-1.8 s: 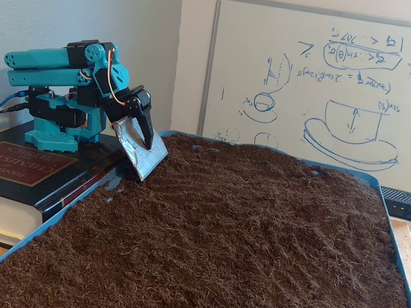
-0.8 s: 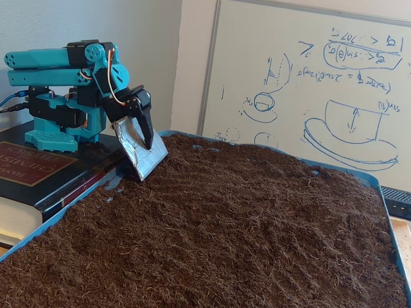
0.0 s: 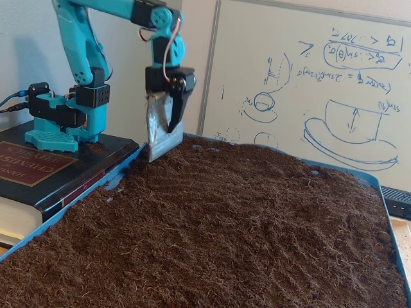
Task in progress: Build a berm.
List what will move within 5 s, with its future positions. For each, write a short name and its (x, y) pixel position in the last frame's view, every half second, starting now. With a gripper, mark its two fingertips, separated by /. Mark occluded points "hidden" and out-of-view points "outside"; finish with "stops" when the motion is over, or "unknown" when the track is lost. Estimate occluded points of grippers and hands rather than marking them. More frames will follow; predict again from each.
silver scoop blade: (164, 125) (163, 156) (176, 164) (173, 150) (165, 132) (155, 124) (137, 155) (160, 166) (195, 157) (205, 140) (195, 122)
robot gripper: (169, 133)/(162, 130) (167, 164)/(161, 161) (178, 174)/(172, 170) (175, 161)/(170, 157) (168, 142)/(162, 139) (159, 133)/(153, 130) (143, 165)/(137, 161) (166, 177)/(159, 174) (204, 169)/(197, 167) (215, 149)/(207, 148) (203, 129)/(196, 127)

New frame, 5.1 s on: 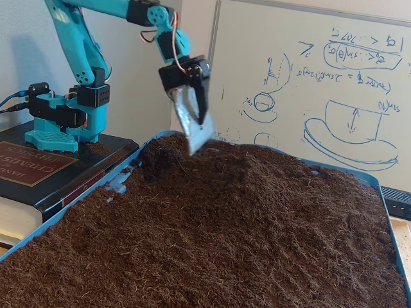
silver scoop blade: (193, 119) (195, 133) (196, 147) (196, 155) (188, 138) (181, 121) (173, 113) (164, 143) (155, 172) (156, 192) (194, 174)
robot gripper: (200, 124)/(194, 123) (201, 140)/(194, 138) (201, 155)/(194, 153) (200, 164)/(193, 161) (193, 147)/(187, 144) (186, 129)/(180, 127) (179, 121)/(173, 119) (171, 151)/(164, 148) (163, 181)/(155, 178) (166, 201)/(157, 199) (207, 184)/(198, 182)

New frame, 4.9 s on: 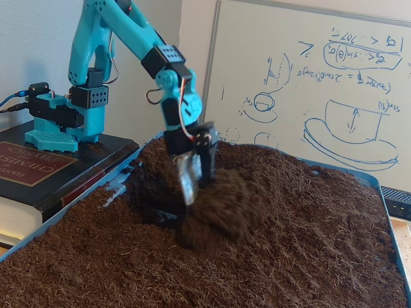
silver scoop blade: (189, 178) (215, 156) (170, 117) (139, 121) (108, 126) (118, 160) (130, 199) (144, 213) (181, 213) (202, 183) (196, 170)
robot gripper: (202, 189)/(193, 187) (229, 163)/(219, 163) (179, 127)/(171, 124) (146, 131)/(140, 128) (113, 136)/(109, 131) (122, 170)/(119, 165) (137, 212)/(131, 206) (154, 225)/(146, 220) (195, 224)/(185, 221) (214, 194)/(205, 192) (206, 180)/(198, 178)

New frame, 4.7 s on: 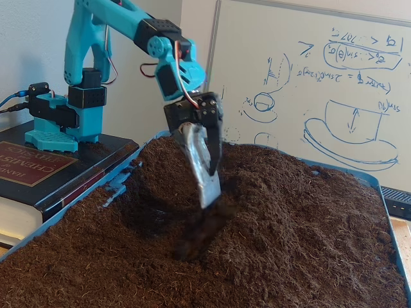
silver scoop blade: (202, 164) (192, 173) (183, 183) (179, 190) (194, 187) (214, 170) (241, 133) (298, 149) (324, 181) (311, 217) (298, 214)
robot gripper: (212, 176)/(204, 173) (202, 183)/(194, 180) (192, 190)/(184, 187) (188, 196)/(180, 193) (205, 195)/(196, 193) (227, 179)/(218, 177) (253, 141)/(244, 141) (310, 153)/(301, 154) (336, 182)/(328, 183) (322, 217)/(314, 216) (310, 216)/(301, 215)

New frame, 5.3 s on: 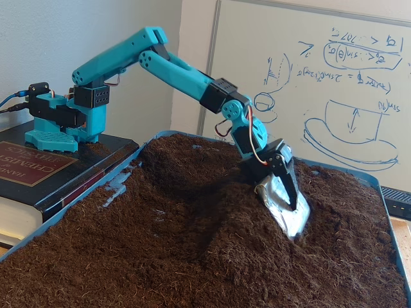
silver scoop blade: (284, 205) (269, 193) (299, 147) (314, 160) (314, 182) (308, 162) (302, 141) (298, 153) (299, 214) (292, 251) (282, 249)
robot gripper: (294, 210)/(286, 209) (279, 198)/(270, 196) (309, 149)/(301, 149) (324, 160)/(316, 161) (325, 182)/(316, 183) (319, 162)/(311, 163) (314, 141)/(305, 142) (311, 154)/(302, 154) (312, 215)/(303, 215) (304, 253)/(296, 251) (294, 253)/(285, 251)

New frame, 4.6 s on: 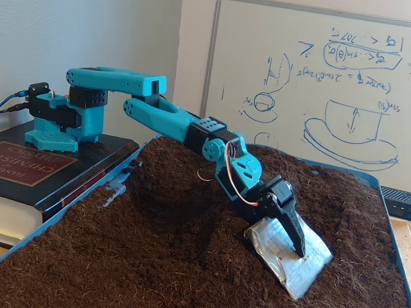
silver scoop blade: (290, 255) (281, 247) (261, 232) (246, 206) (232, 174) (256, 172) (298, 161) (294, 192) (282, 208) (270, 201) (266, 190)
robot gripper: (302, 257)/(293, 255) (292, 252)/(283, 250) (273, 237)/(265, 235) (255, 212)/(248, 209) (240, 181)/(232, 177) (264, 178)/(257, 175) (308, 164)/(300, 164) (305, 194)/(297, 194) (292, 212)/(284, 210) (278, 208)/(270, 205) (274, 196)/(267, 194)

